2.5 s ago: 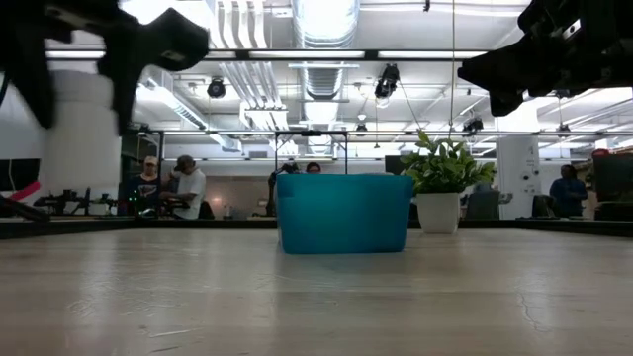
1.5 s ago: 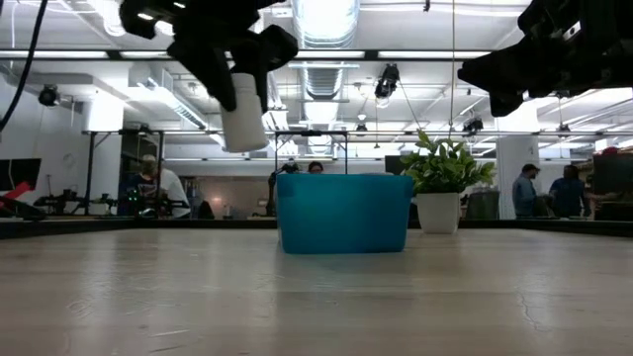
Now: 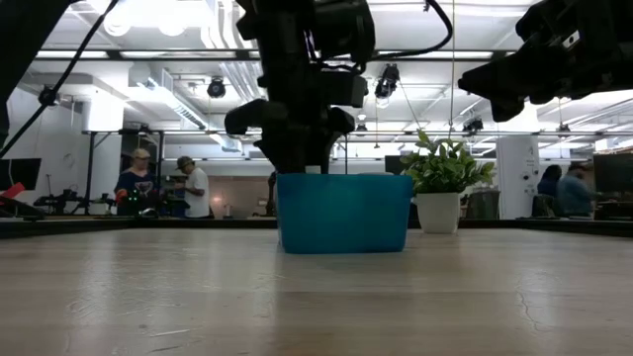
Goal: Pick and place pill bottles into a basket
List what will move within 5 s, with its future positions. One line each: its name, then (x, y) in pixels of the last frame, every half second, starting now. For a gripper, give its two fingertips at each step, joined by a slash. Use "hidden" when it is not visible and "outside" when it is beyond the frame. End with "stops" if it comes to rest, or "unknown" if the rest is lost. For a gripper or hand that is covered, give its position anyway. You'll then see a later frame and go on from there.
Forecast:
robot's left gripper: (319, 190)/(304, 194) (313, 199)/(298, 204) (318, 195)/(297, 204) (326, 177)/(306, 186) (305, 130)/(283, 137) (247, 106)/(213, 108) (176, 108)/(128, 109) (113, 111)/(55, 103) (48, 147)/outside (27, 154)/outside (17, 176)/outside
robot's right gripper: (461, 80)/(457, 84) (460, 82)/(456, 86) (460, 82)/(457, 86) (460, 83)/(457, 87) (460, 87)/(457, 91) (457, 92)/(455, 96) stops

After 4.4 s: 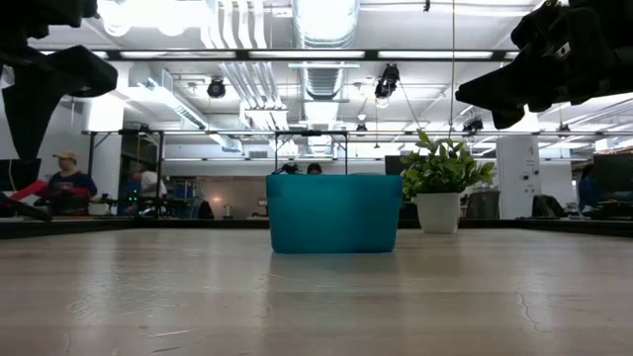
white pill bottle: hidden hidden hidden hidden hidden hidden hidden (126, 147) (197, 132) (257, 126) (289, 142)
robot's left gripper: (25, 154)/outside (17, 176)/outside (9, 195)/outside (1, 197)/outside outside (4, 183)/outside (80, 150)/(45, 147) (156, 135)/(131, 133) (222, 109)/(198, 106) (279, 113)/(261, 113) (314, 134)/(298, 134)

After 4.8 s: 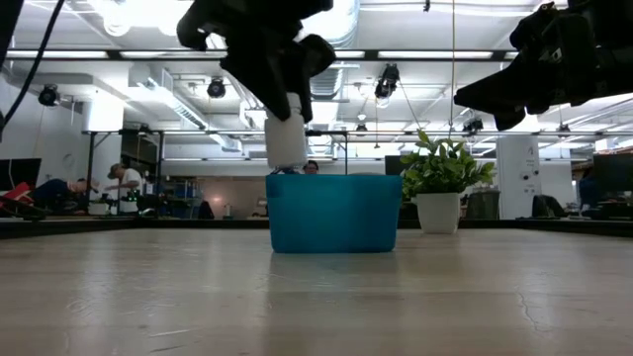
white pill bottle: (286, 132) (293, 157) (301, 182) (306, 198) hidden hidden hidden hidden hidden hidden hidden
robot's left gripper: (304, 117)/(288, 116) (326, 156)/(310, 158) (325, 167)/(309, 170) (318, 191)/(302, 195) (324, 190)/(300, 195) (348, 153)/(327, 156) (331, 53)/(307, 46) (280, 32)/(278, 32) (243, 1)/(243, 1) outside outside
robot's right gripper: (455, 97)/(453, 100) (455, 97)/(453, 100) (455, 97)/(453, 100) (455, 97)/(453, 100) (455, 97)/(453, 100) (455, 95)/(453, 99) (464, 57)/(459, 62) (481, 16)/(481, 16) (508, 2)/(508, 2) outside outside

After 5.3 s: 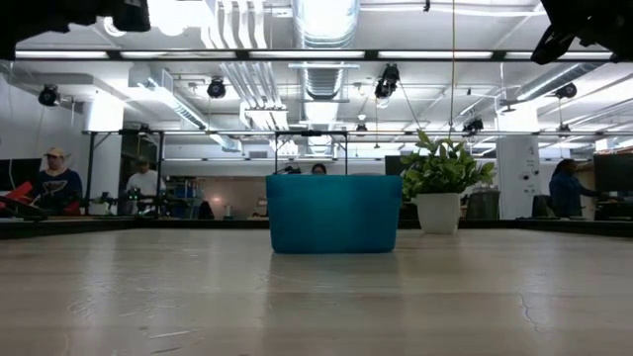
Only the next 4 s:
robot's left gripper: outside outside outside outside (113, 62)/(113, 62) (131, 84)/(131, 84) stops
robot's right gripper: outside outside outside outside (502, 46)/(502, 46) (501, 81)/(501, 81) (500, 86)/(500, 86) stops

